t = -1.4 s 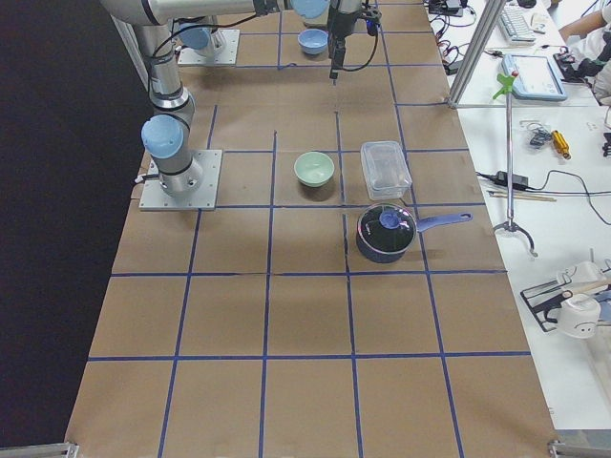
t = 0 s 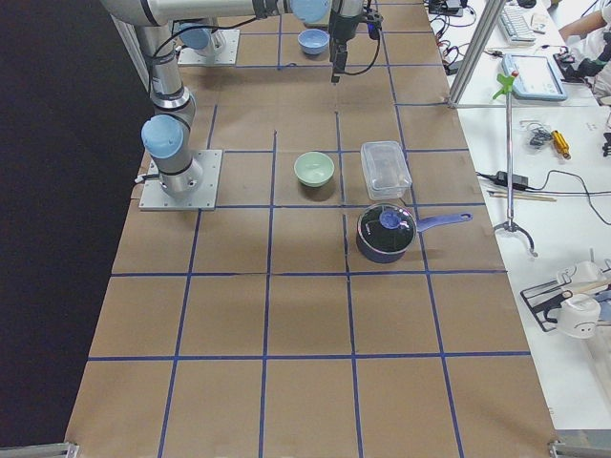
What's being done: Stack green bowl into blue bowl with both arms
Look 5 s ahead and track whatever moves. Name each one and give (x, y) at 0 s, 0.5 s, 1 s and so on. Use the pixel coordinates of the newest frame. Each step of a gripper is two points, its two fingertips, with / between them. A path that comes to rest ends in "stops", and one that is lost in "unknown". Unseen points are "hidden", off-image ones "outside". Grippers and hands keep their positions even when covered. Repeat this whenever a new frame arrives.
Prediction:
green bowl: (314, 169) (314, 169) (314, 169) (314, 169) (314, 169) (317, 166) (322, 160) (327, 155) (332, 139) (337, 108) (343, 77)
blue bowl: (313, 41) hidden hidden hidden (322, 43) hidden hidden hidden hidden hidden (338, 97)
left gripper: (335, 83)/(335, 73) (340, 111)/(340, 100) (335, 135)/(336, 125) (325, 159)/(326, 148) (315, 182)/(316, 170) (314, 189)/(314, 178) (320, 181)/(321, 173) (327, 173)/(327, 167) (332, 155)/(332, 151) (336, 122)/(336, 119) (340, 90)/(340, 87)

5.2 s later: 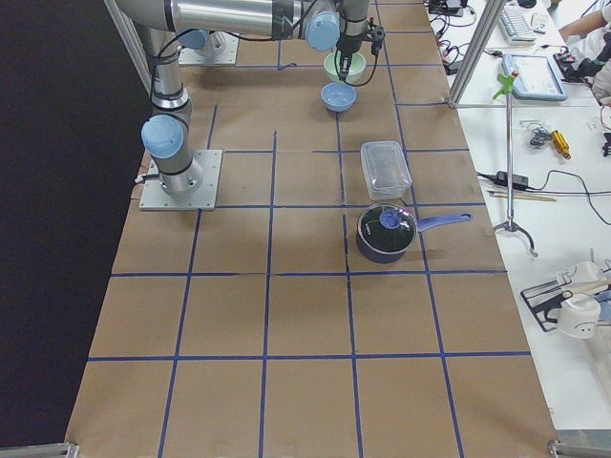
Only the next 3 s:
green bowl: (345, 66) (343, 71) (342, 76) (340, 89) (339, 95) stops
left gripper: (342, 79)/(342, 75) (340, 84)/(340, 80) (339, 89)/(339, 86) (337, 99)/(337, 93) (343, 100)/(343, 91) (339, 93)/(339, 83) (332, 85)/(332, 76)

